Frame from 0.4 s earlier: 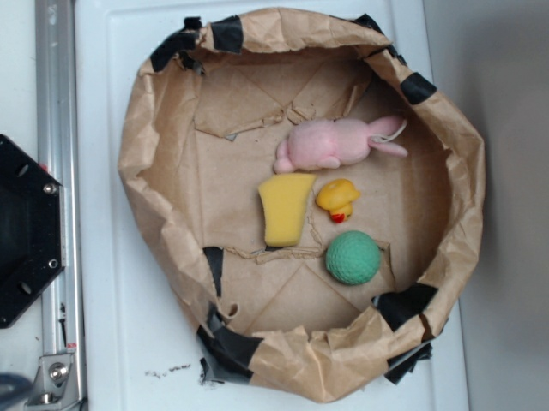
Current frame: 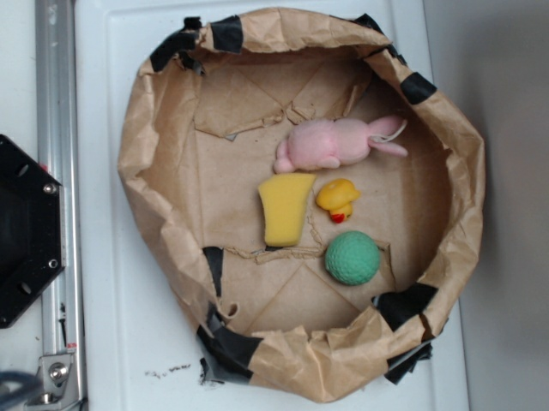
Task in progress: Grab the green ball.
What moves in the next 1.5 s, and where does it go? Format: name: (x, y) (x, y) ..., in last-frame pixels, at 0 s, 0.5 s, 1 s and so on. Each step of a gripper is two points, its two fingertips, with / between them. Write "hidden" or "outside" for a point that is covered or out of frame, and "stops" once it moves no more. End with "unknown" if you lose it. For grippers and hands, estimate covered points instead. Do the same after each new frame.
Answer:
black robot gripper: outside (221, 158)/(222, 237) (277, 178)/(279, 246) (332, 197)/(336, 255)

